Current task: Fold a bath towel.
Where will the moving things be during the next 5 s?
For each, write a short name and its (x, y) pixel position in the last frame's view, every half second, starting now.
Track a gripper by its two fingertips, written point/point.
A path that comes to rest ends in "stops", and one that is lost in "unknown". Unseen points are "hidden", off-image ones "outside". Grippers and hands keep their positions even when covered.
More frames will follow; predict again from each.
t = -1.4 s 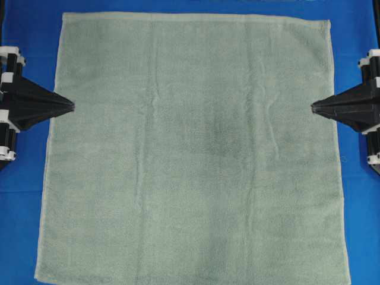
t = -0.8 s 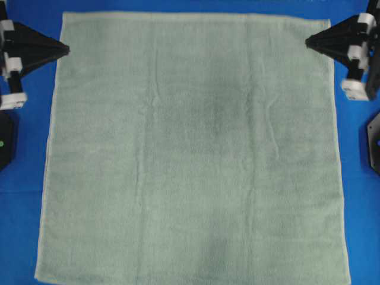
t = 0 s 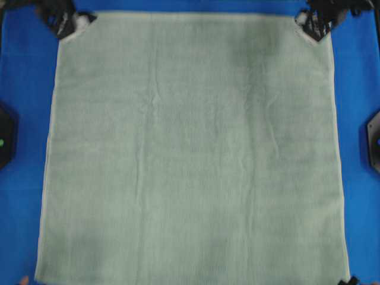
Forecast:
pale green bath towel: (193, 151) (193, 151) (193, 152) (193, 157) (193, 175) (193, 198) (191, 213) (191, 218) stops
robot's left gripper: outside/(104, 17) outside/(113, 25) (98, 21)/(100, 27) (89, 14)/(91, 21) (82, 91)/(83, 98) (72, 204)/(71, 211) outside (73, 282)/outside (80, 258)/outside (85, 181)/(81, 220) (87, 153)/(86, 189)
robot's right gripper: (292, 22)/outside (283, 27)/outside (292, 24)/(299, 14) (311, 17)/(320, 6) (315, 91)/(323, 80) (319, 198)/(322, 185) outside/(315, 278) outside/(312, 278) outside/(318, 250) (315, 204)/(327, 168) (311, 168)/(326, 137)

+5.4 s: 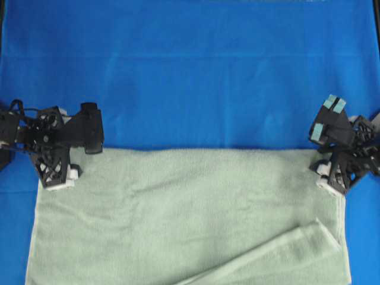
pale green bath towel: (189, 219) (189, 219) (186, 200) (186, 177) (198, 141) (210, 145) (223, 158) (235, 172) (213, 160) (195, 150) (195, 150)
robot's left gripper: (84, 141)/(87, 173) (87, 151)/(88, 161) (78, 148)/(79, 157) (48, 135)/(48, 146) (48, 162)/(45, 175) (92, 247)/(87, 262) outside (120, 255)/(118, 268) (77, 179)/(80, 188) (72, 166)/(80, 189) (69, 158)/(75, 194)
robot's right gripper: (308, 170)/(322, 142) (310, 163)/(317, 149) (308, 151)/(316, 137) (328, 127)/(335, 108) (328, 72)/(340, 52) outside outside (332, 33)/(350, 17) (253, 16)/(264, 1) (237, 16)/outside (246, 8)/outside

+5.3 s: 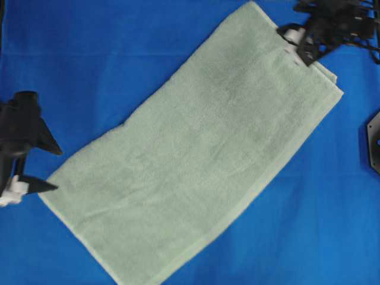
pale green bath towel: (195, 150) (195, 150) (195, 150) (194, 150) (194, 150) (183, 159) (166, 171) (164, 174) stops
robot's left gripper: (68, 152)/(61, 194) (68, 150)/(57, 193) (69, 151)/(58, 194) (74, 153)/(63, 195) (73, 153)/(63, 195) (73, 153)/(62, 195) (73, 152)/(61, 195) (72, 152)/(61, 195) (74, 152)/(61, 195) (74, 202)/(44, 239) (104, 223)/(74, 255)
robot's right gripper: (276, 33)/(302, 0) (292, 51)/(318, 22) (282, 58)/(305, 34) (279, 57)/(301, 35) (284, 56)/(295, 46) (264, 78)/(275, 67) (193, 158)/(201, 143) (182, 167)/(191, 152) (178, 175)/(196, 144) (218, 143)/(238, 109) (252, 111)/(275, 81)

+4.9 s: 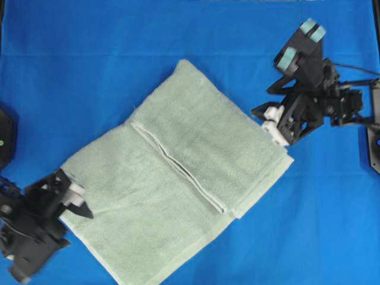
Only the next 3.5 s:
pale green bath towel: (164, 174) (164, 174) (167, 172) (170, 170) (195, 148) (201, 144) stops
robot's left gripper: (97, 221)/(67, 254) (114, 225)/(87, 254) (107, 236)/(101, 242) (114, 223)/(107, 230) (209, 127)/(203, 134) (229, 112)/(221, 122) (249, 85)/(227, 117) (227, 99)/(214, 144)
robot's right gripper: (248, 114)/(271, 83) (258, 111)/(281, 81) (262, 110)/(285, 79) (264, 115)/(286, 83) (303, 119)/(324, 84) (310, 118)/(330, 82) (308, 119)/(328, 83) (305, 115)/(323, 77)

